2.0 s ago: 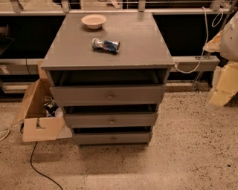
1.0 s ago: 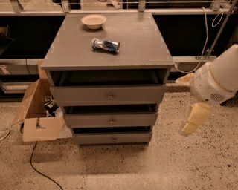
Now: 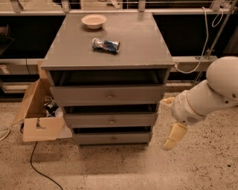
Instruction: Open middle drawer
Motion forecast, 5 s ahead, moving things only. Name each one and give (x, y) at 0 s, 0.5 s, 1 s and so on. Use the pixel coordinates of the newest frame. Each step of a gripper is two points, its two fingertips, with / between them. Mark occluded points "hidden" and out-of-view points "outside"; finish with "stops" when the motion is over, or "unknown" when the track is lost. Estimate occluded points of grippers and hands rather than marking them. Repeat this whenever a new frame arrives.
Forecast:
robot gripper: (160, 102)/(164, 149) (146, 115)/(152, 157) (132, 125)/(138, 160) (132, 121)/(138, 155) (132, 117)/(137, 151) (133, 112)/(136, 143) (135, 107)/(136, 136) (134, 107)/(135, 133) (134, 109)/(134, 130) (134, 112)/(133, 127) (133, 114)/(133, 125)

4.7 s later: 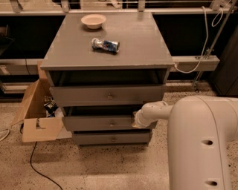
gray drawer with knob: (110, 119) (110, 121) (110, 121) (110, 121) (110, 120) (110, 120) (110, 122) (110, 125) (110, 128) stops
robot gripper: (133, 113)/(133, 126) (133, 114)/(133, 124) (133, 115)/(133, 125) (133, 114)/(133, 129) (132, 113)/(133, 137) (131, 112)/(133, 140) (131, 117)/(133, 137) (131, 124)/(133, 137) (133, 130)/(134, 141) stops

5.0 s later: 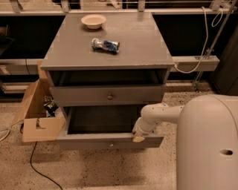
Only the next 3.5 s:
gray drawer with knob: (110, 129) (110, 129) (110, 129) (110, 130) (110, 131) (110, 132) stops
robot gripper: (133, 131)/(134, 141) (133, 130)/(136, 150) (133, 128)/(141, 160) (133, 133)/(139, 160) (134, 136)/(139, 162) (134, 138)/(141, 164) (134, 140)/(142, 166) (137, 132)/(147, 165)

